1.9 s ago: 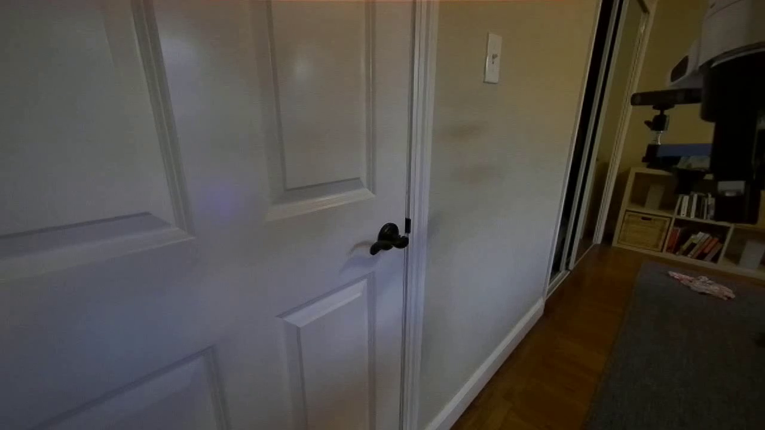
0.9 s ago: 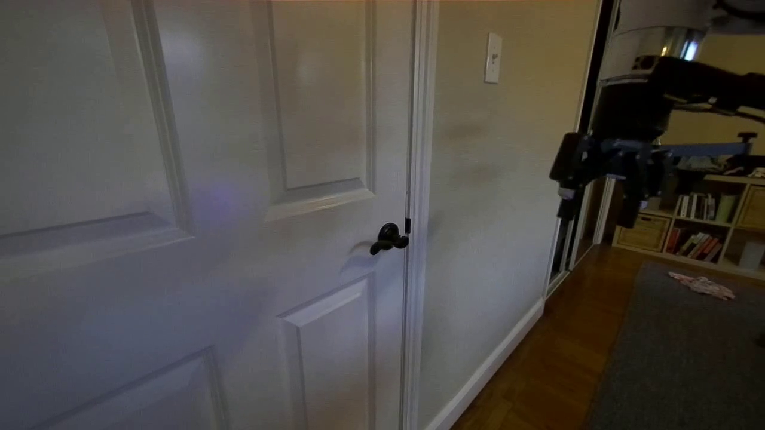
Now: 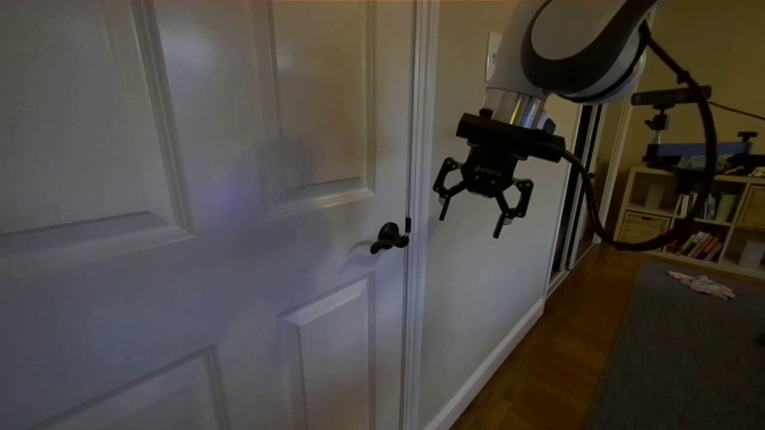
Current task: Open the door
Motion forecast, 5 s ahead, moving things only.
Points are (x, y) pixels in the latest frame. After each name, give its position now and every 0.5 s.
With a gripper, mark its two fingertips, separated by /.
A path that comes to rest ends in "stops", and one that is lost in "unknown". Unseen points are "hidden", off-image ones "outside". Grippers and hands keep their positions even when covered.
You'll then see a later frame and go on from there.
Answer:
white panel door: (204, 214) (204, 214) (204, 214) (204, 214) (204, 214) (204, 214) (204, 214) (205, 214) (208, 214) (213, 214) (226, 213)
gripper: (492, 236)/(444, 220) (491, 237)/(443, 221) (466, 248)/(422, 232) (430, 261)/(392, 240) (410, 258)/(384, 239) (397, 258)/(373, 240) (384, 253)/(374, 246) (383, 264)/(375, 258) (393, 284)/(386, 279) (393, 286)/(390, 284) (418, 302)/(414, 300)

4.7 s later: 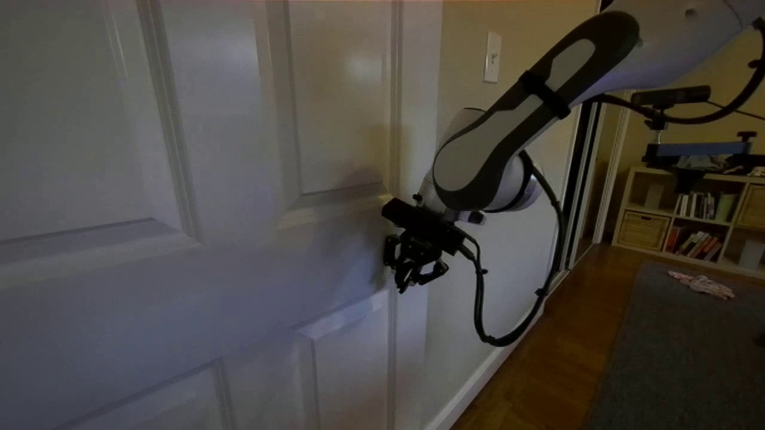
white panel door: (216, 214) (234, 213) (250, 212) (254, 211) (252, 211) (252, 211) (251, 211) (251, 211) (251, 211) (251, 211) (245, 211)
gripper: (402, 292)/(398, 290) (433, 313)/(429, 311) (475, 337)/(448, 326) (468, 289)/(415, 269) (478, 253)/(422, 230) (551, 238)/(493, 225) (618, 211)/(551, 206) (616, 210)/(556, 203) (585, 208)/(538, 196) (524, 198)/(486, 182) (490, 201)/(456, 181)

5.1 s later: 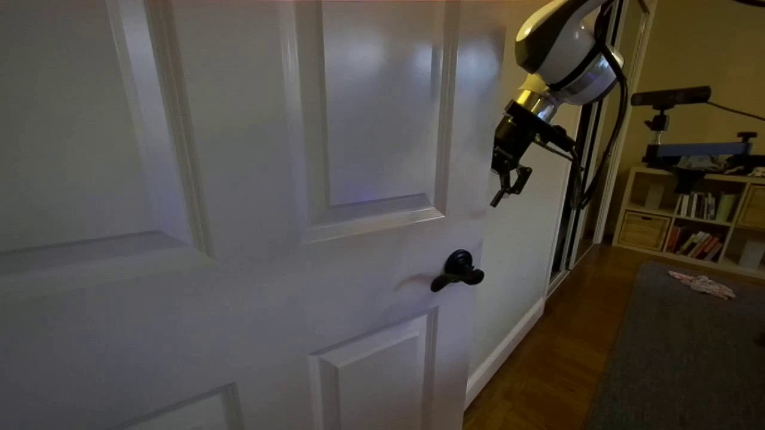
white panel door: (243, 211) (237, 211) (238, 211) (246, 211) (256, 211) (268, 211) (281, 210) (291, 209) (303, 209) stops
gripper: (492, 206)/(459, 185) (485, 212)/(457, 185) (478, 216)/(455, 185) (488, 228)/(464, 197) (507, 244)/(480, 216) (526, 252)/(496, 225) (550, 260)/(515, 239) (548, 228)/(513, 221) (559, 205)/(518, 204) (580, 200)/(535, 199) (626, 201)/(581, 209)

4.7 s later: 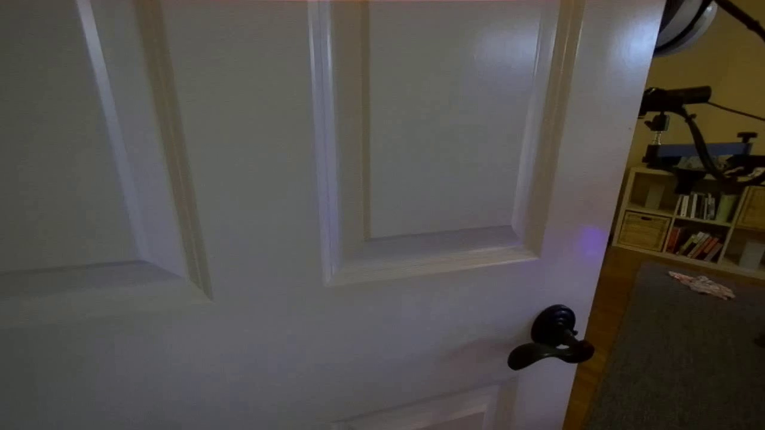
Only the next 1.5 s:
gripper: (594, 202)/(549, 204) (657, 198)/(610, 209) (712, 195)/(664, 209) (754, 196)/(702, 203)

